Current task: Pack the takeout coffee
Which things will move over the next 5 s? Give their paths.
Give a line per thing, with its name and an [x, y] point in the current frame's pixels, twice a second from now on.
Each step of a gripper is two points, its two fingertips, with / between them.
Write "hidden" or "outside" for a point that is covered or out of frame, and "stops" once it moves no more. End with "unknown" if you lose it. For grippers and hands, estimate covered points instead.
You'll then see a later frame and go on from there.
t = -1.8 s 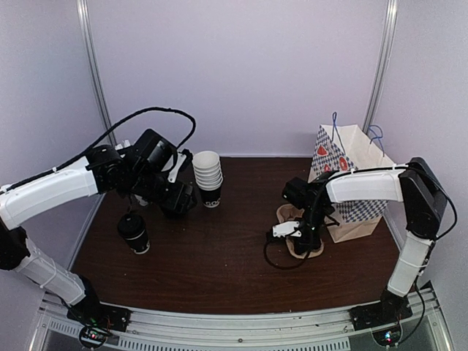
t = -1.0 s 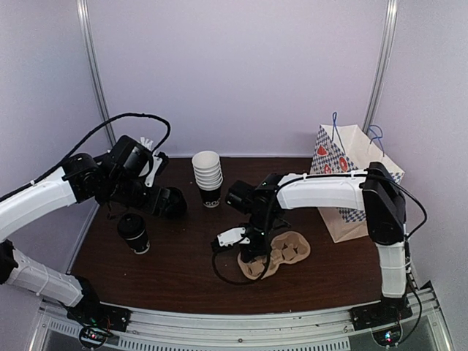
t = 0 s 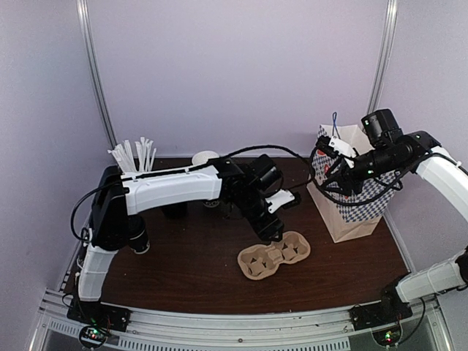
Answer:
brown cardboard cup carrier: [273, 255] [273, 255] [273, 255] [273, 255] [273, 255] [273, 254] [273, 254] [273, 254] [273, 248] [265, 237] [240, 204]
blue checkered paper bag: [352, 184] [352, 184] [352, 184] [352, 184] [352, 184] [352, 184] [352, 184] [352, 184] [352, 184] [352, 184] [340, 181]
robot's left gripper: [271, 227]/[280, 240] [270, 245]/[277, 259] [271, 248]/[278, 259] [272, 248]/[278, 259] [273, 249]/[278, 257] [271, 237]/[277, 248] [269, 249]/[275, 259] [273, 249]/[278, 258] [274, 248]/[277, 254] [269, 228]/[272, 235] [242, 202]/[246, 209]
robot's right gripper: [322, 188]/[326, 176] [322, 185]/[327, 174] [324, 183]/[329, 172] [325, 182]/[330, 171] [334, 163]/[340, 154] [366, 134]/[377, 131] [367, 141]/[379, 138] [366, 146]/[377, 143] [373, 145]/[385, 143] [373, 153]/[384, 153] [365, 146]/[365, 146]

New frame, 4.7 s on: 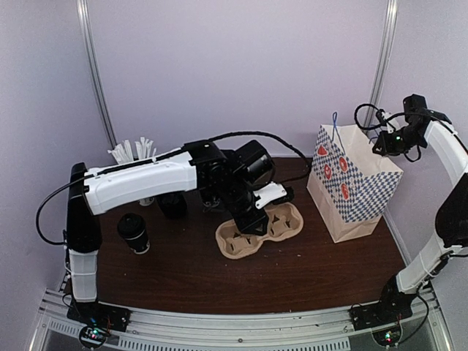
brown cardboard cup carrier: [259, 230] [225, 185] [200, 154] [181, 133] [221, 148] [255, 188] [251, 219] [249, 234] hidden hidden hidden
blue checkered paper bag: [352, 184] [325, 187] [285, 212] [251, 234] [249, 238] stops
robot's left gripper: [260, 226]/[263, 233] [219, 174]/[223, 182] [178, 129]/[183, 138] [178, 126]/[182, 134] [220, 144]/[223, 153] [256, 186]/[255, 195] [249, 219]/[248, 229] [250, 236]/[249, 246] [251, 234]/[250, 253] [247, 191]/[246, 215] [203, 175]/[208, 201]
robot's right gripper: [374, 150]/[376, 150] [345, 144]/[345, 144] [295, 160]/[295, 160] [257, 186]/[257, 185] [315, 149]/[314, 141] [331, 169]/[332, 165] [331, 174]/[332, 170] [331, 181]/[331, 178] [330, 182]/[330, 178] [330, 181]/[330, 177] [302, 182]/[300, 172]

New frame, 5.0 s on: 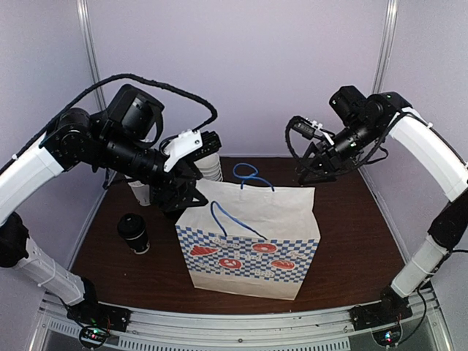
black lidded coffee cup: [134, 233] [134, 233] [134, 233] [134, 233] [133, 232] [132, 232] [132, 232] [135, 212] [140, 185] [151, 153] [163, 143]
robot's left gripper: [201, 178]/[206, 203] [162, 186]/[175, 203] [108, 209]/[136, 217] [119, 219]/[145, 224] [117, 219]/[140, 220] [117, 222]/[140, 223] [119, 220]/[142, 223] [118, 219]/[139, 222] [121, 178]/[140, 179] [129, 144]/[142, 141] [139, 134]/[148, 130]
robot's right gripper: [299, 183]/[297, 173] [275, 195]/[274, 183] [286, 188]/[286, 174] [296, 195]/[295, 179] [295, 194]/[294, 178] [295, 193]/[294, 178] [295, 194]/[294, 178] [294, 193]/[294, 178] [292, 189]/[291, 175] [272, 192]/[272, 182] [269, 192]/[269, 186]

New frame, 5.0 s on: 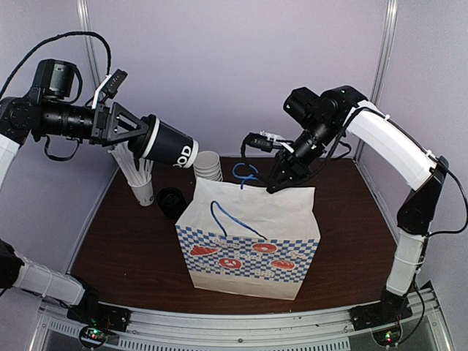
brown cardboard cup carrier: hidden [252, 245] [263, 226] [266, 222] [264, 245] [272, 235] [275, 222] [270, 229] [263, 238] [261, 241] [260, 237]
blue checkered paper bag: [249, 238] [252, 230] [266, 213] [266, 212] [268, 233] [268, 219] [277, 208] [272, 218] [271, 234] [271, 237] [270, 221]
black lidded coffee cup: [164, 143] [168, 146] [172, 147] [180, 154] [192, 172] [186, 167] [184, 166] [186, 165] [192, 168] [207, 187] [231, 207]
robot's left gripper: [139, 134]/[148, 130] [144, 138]/[153, 133] [148, 137]/[156, 134] [156, 144]/[163, 142] [168, 160]/[175, 161] [162, 155]/[170, 158] [156, 153]/[165, 157] [160, 151]/[169, 155] [164, 151]/[170, 155] [182, 163]/[185, 175] [215, 184]/[226, 206]
robot's right gripper: [269, 192]/[269, 187] [271, 177]/[271, 177] [282, 162]/[282, 162] [288, 171]/[288, 171] [283, 193]/[283, 193] [293, 168]/[293, 168] [290, 163]/[290, 163] [286, 183]/[286, 183] [281, 211]/[281, 210] [280, 209]/[280, 209] [276, 191]/[276, 190]

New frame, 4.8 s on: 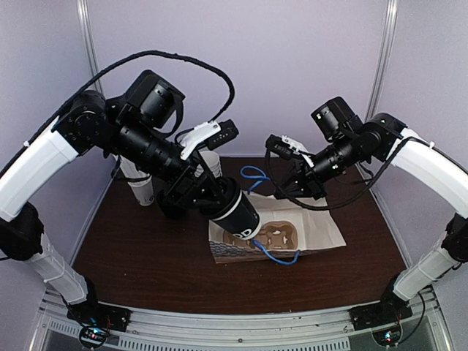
brown cardboard cup carrier: [260, 237] [260, 237] hidden hidden hidden [262, 242] [265, 251] stops
blue checkered paper bag: [271, 224] [268, 215] [264, 208] [264, 207] [265, 211] [271, 226] [278, 242] [279, 249] stops
black lidded coffee cup: [232, 208] [230, 204] [237, 192] [236, 189] [241, 197] [251, 216] [252, 236] [248, 250] [250, 250] [250, 250] hidden
robot's left gripper: [215, 183]/[224, 204] [220, 182]/[230, 206] [230, 172]/[241, 194] [229, 175]/[241, 194] [230, 172]/[242, 189] [248, 197]/[258, 220] [253, 215]/[261, 242] [247, 224]/[256, 251] [251, 224]/[260, 251] [249, 228]/[257, 255] [249, 227]/[255, 254]
robot's right gripper: [276, 196]/[276, 195] [281, 183]/[284, 173] [302, 186]/[301, 168] [283, 205]/[282, 187] [276, 233]/[276, 233] [284, 269]/[284, 269] [290, 296]/[290, 296] [292, 303]/[290, 301] stops

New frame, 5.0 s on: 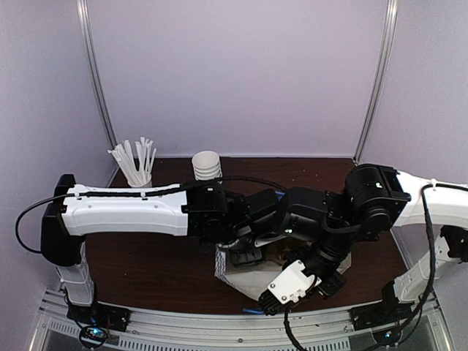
blue checkered paper bag: [279, 250] [277, 234] [274, 226] stops
robot's left gripper: [249, 228]/[255, 255] [248, 219]/[255, 244] [251, 220]/[259, 242] [251, 219]/[259, 239] [253, 219]/[261, 239] [251, 219]/[261, 239] [247, 221]/[258, 240] [245, 224]/[255, 244] [249, 208]/[262, 231] [239, 171]/[253, 192] [223, 162]/[237, 178]
robot's right gripper: [293, 304]/[289, 300] [302, 257]/[288, 233] [329, 199]/[325, 178] [327, 188]/[325, 172] [325, 190]/[323, 174] [327, 189]/[325, 173] [327, 187]/[326, 171] [326, 186]/[325, 171] [325, 186]/[324, 171] [325, 186]/[324, 170] [320, 180]/[320, 166]

